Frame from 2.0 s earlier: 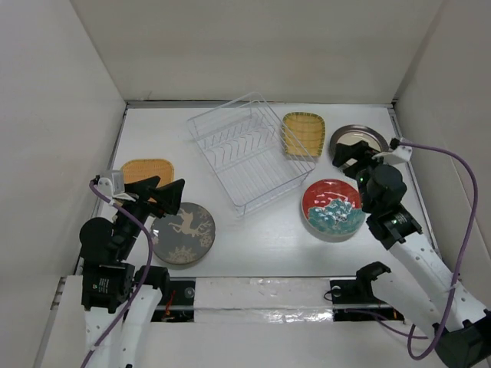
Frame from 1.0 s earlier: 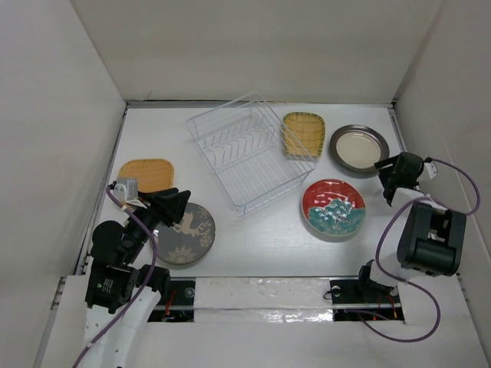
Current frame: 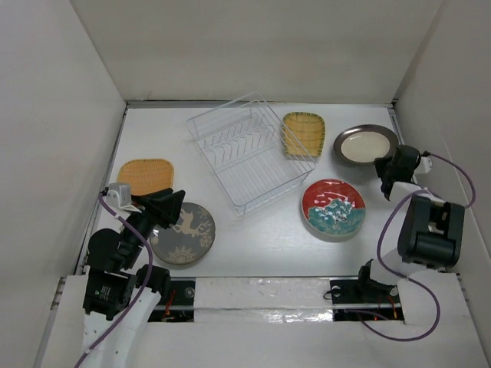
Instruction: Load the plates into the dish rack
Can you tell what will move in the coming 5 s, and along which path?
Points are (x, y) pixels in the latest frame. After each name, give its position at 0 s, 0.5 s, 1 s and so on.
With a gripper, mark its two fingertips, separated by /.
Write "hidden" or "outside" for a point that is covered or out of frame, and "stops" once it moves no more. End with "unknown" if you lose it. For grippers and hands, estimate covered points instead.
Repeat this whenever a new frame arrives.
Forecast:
cream plate with dark metallic rim: (366, 144) (310, 79) (268, 100) (262, 104) (260, 111) (262, 117) stops
yellow woven plate with green-marked rim: (303, 135) (303, 135) (303, 135) (303, 135) (303, 135) (303, 135) (303, 135) (315, 125) (301, 100) (246, 89) (255, 113)
robot's right gripper: (375, 158)/(375, 158) (333, 90)/(334, 90) (285, 95)/(285, 95) (278, 102)/(278, 101) (270, 111)/(278, 110) (303, 100)/(305, 100) (319, 139)/(330, 146) (321, 138)/(321, 138) (326, 84)/(326, 84) (258, 91)/(258, 91) (260, 105)/(260, 105)

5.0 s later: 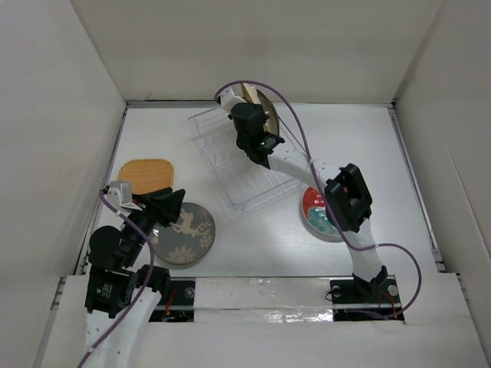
yellow woven plate with green-marked rim: (255, 113) (259, 122) (259, 125) (259, 125) (259, 125) (257, 123) stops
red plate with teal flower: (334, 208) (334, 208) (334, 208) (334, 208) (332, 208) (338, 193) (345, 188) (346, 180) (359, 162) (243, 110) (236, 117)
robot's right gripper: (260, 105)/(260, 105) (262, 114)/(262, 114) (259, 119)/(276, 112) (359, 173)/(372, 183) (354, 199)/(364, 212) (362, 199)/(362, 199) (370, 199)/(371, 202) (363, 194)/(363, 194) (378, 172)/(378, 173) (269, 97)/(270, 97) (242, 99)/(243, 98)

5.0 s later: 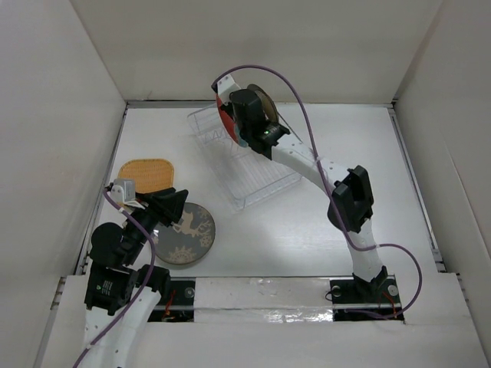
red plate with teal flower: (236, 117) hidden (250, 117) (251, 118) (250, 118) (250, 118) (250, 118) (250, 118) hidden (250, 118) (250, 118)
grey plate with reindeer pattern: (183, 233) (183, 233) (183, 233) (183, 233) (183, 233) (183, 233) (176, 233) (195, 238) (234, 111) (239, 113) (239, 122)
robot's right gripper: (242, 99)/(243, 98) (252, 87)/(253, 87) (254, 103)/(254, 103) (256, 106)/(270, 102) (253, 142)/(253, 142) (212, 232)/(223, 232) (201, 236)/(201, 236) (222, 233)/(222, 233) (251, 116)/(251, 116) (254, 111)/(254, 111) (237, 125)/(246, 121)

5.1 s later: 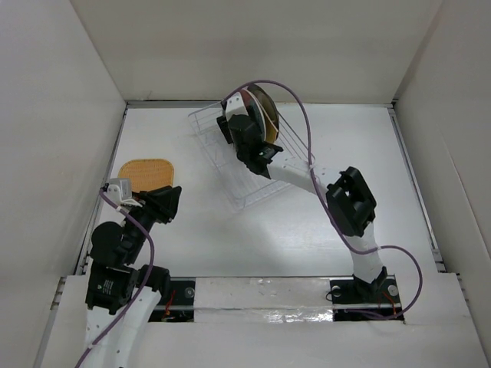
orange square wicker plate: (144, 183) (144, 183) (144, 183) (145, 181) (150, 174) (155, 180) (159, 164) (179, 150) (198, 161) (224, 97) (223, 113)
robot's left gripper: (171, 185)/(179, 186) (176, 186)/(180, 183) (143, 208)/(147, 192) (142, 206)/(144, 193) (144, 195)/(144, 192) (137, 192)/(138, 190) (128, 167)/(130, 165) (151, 151)/(153, 150) (160, 162)/(168, 157) (160, 174)/(181, 170) (168, 182)/(189, 181)
robot's right gripper: (232, 124)/(248, 118) (245, 148)/(245, 148) (242, 200)/(254, 193) (249, 204)/(260, 196) (251, 201)/(261, 194) (231, 198)/(243, 189) (204, 176)/(220, 167) (206, 154)/(217, 150) (214, 147)/(215, 147) (235, 93)/(237, 93) (232, 108)/(233, 107)

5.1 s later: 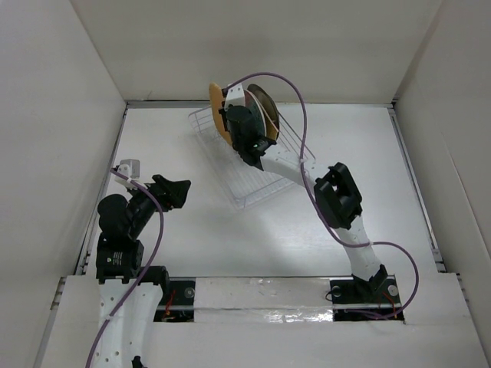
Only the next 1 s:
orange square wicker plate: (222, 116) (224, 126) (227, 132)
robot's right gripper: (231, 108)/(232, 108) (227, 129)/(235, 128) (224, 126)/(250, 123)

